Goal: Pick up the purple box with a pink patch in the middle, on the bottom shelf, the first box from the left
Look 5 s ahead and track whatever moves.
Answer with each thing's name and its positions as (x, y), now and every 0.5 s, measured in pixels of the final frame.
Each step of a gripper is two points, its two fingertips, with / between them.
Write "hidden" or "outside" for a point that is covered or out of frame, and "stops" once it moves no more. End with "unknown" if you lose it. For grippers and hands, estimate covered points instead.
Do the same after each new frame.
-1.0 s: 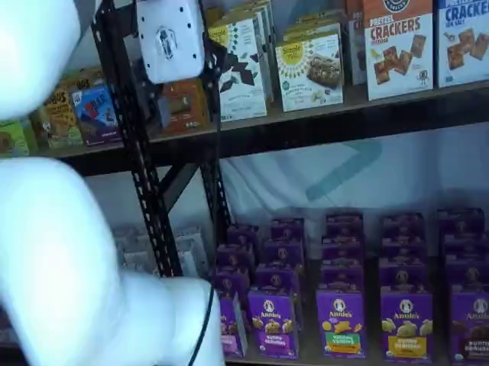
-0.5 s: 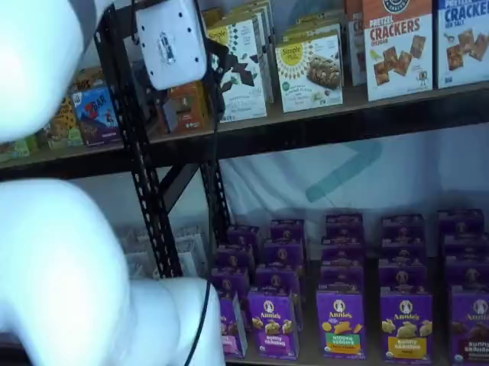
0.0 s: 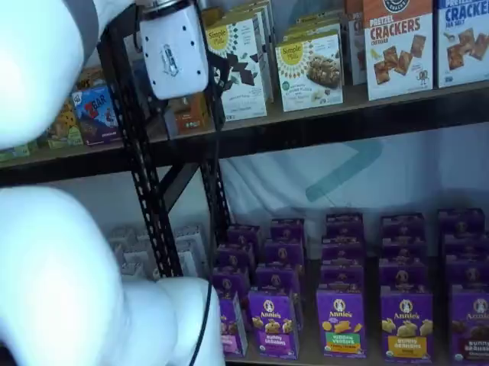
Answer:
gripper: (174, 132)/(217, 126) (178, 152)/(220, 149) (187, 181)/(227, 179) (195, 216)/(233, 216) (197, 245)/(232, 247) (197, 269)/(229, 271) (195, 282)/(225, 284) (198, 287)/(226, 287) (199, 292)/(226, 292) (202, 299)/(229, 299) (204, 300)/(229, 301)

